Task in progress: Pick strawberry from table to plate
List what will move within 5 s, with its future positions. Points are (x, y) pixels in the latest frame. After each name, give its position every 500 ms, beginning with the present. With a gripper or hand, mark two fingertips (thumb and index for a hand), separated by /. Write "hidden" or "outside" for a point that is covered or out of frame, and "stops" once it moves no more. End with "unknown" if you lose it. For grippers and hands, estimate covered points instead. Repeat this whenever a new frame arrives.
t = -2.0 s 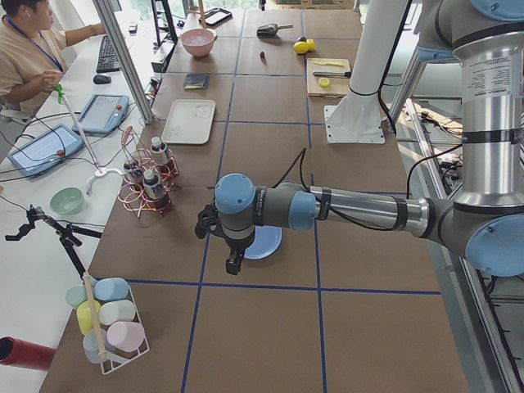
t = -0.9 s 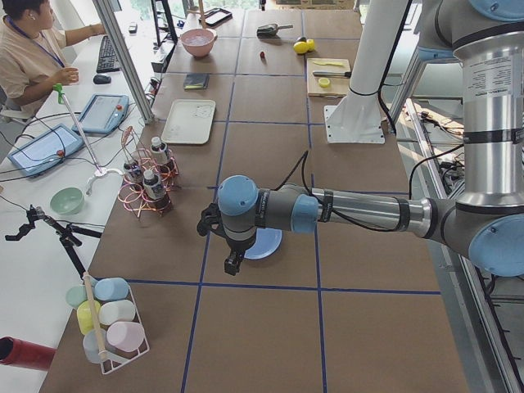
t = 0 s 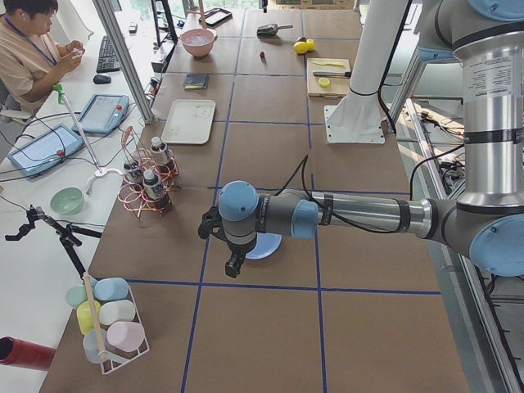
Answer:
blue plate: (256, 235) (256, 235) (256, 235) (256, 235) (256, 235) (255, 229) (250, 186) (262, 137) (267, 116) stops
left gripper: (231, 276)/(236, 268) (233, 271)/(238, 263) (234, 277)/(239, 269) (236, 274)/(241, 267) (238, 270)/(242, 264) (239, 262)/(243, 255) (230, 218)/(233, 214) (246, 157)/(248, 154) (255, 131)/(258, 129) (261, 132)/(263, 130) (265, 133)/(267, 130)
hand on the right: (79, 49)/(84, 48) (79, 51)/(84, 50) (79, 50)/(84, 49) (79, 50)/(84, 49) (78, 51)/(84, 49) (78, 51)/(83, 49) (78, 50)/(83, 49) (81, 29)/(82, 24) outside outside outside

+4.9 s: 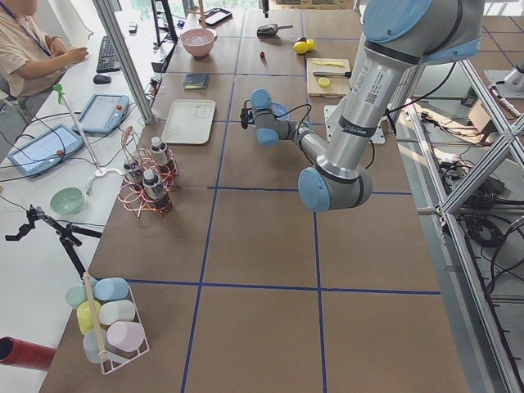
right gripper: (266, 18)/(266, 16) (266, 19)/(266, 16) (267, 19)/(267, 17) (266, 25)/(266, 22) (263, 48)/(263, 44) (262, 55)/(262, 52) (262, 56)/(262, 53) (262, 56)/(262, 54) (262, 56)/(262, 54) (264, 76)/(264, 74) (265, 96)/(265, 94)
hand on the left: (83, 48)/(88, 50) (76, 47)/(81, 49) (70, 45)/(75, 48) (70, 52)/(75, 56) (71, 53)/(76, 56) (70, 58)/(76, 60) (74, 64)/(79, 65) (89, 70)/(95, 67) (105, 75)/(111, 70) (104, 63)/(110, 57) (104, 50)/(110, 45)
hand on the right: outside outside (84, 44)/(88, 41) (82, 45)/(87, 42) (81, 47)/(85, 45) (78, 52)/(82, 50) (75, 56)/(80, 54) (76, 55)/(80, 52) (76, 53)/(81, 50) outside outside

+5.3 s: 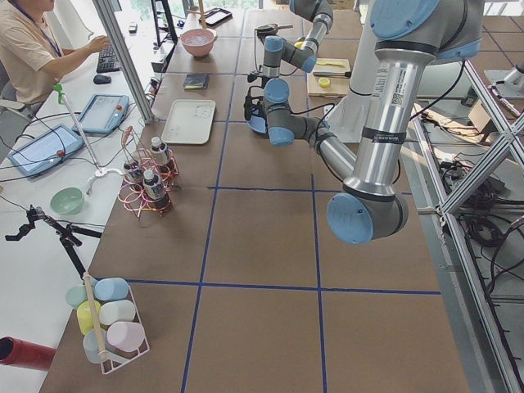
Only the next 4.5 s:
left gripper: (267, 136)/(268, 131) (267, 136)/(268, 131) (267, 136)/(268, 131) (263, 147)/(265, 141) (258, 162)/(261, 156) (249, 186)/(253, 179) (234, 221)/(238, 214) (222, 252)/(226, 244) (226, 254)/(230, 246) (230, 255)/(233, 247)
right gripper: (266, 107)/(266, 105) (266, 112)/(266, 109) (267, 117)/(267, 114) (266, 105)/(266, 102) (265, 86)/(266, 82) (264, 75)/(265, 71) outside outside outside outside
hand on the left: (104, 43)/(110, 38) (103, 56)/(109, 56) (102, 70)/(108, 73) (92, 73)/(97, 77) (78, 72)/(82, 76) (69, 72)/(73, 76) stops

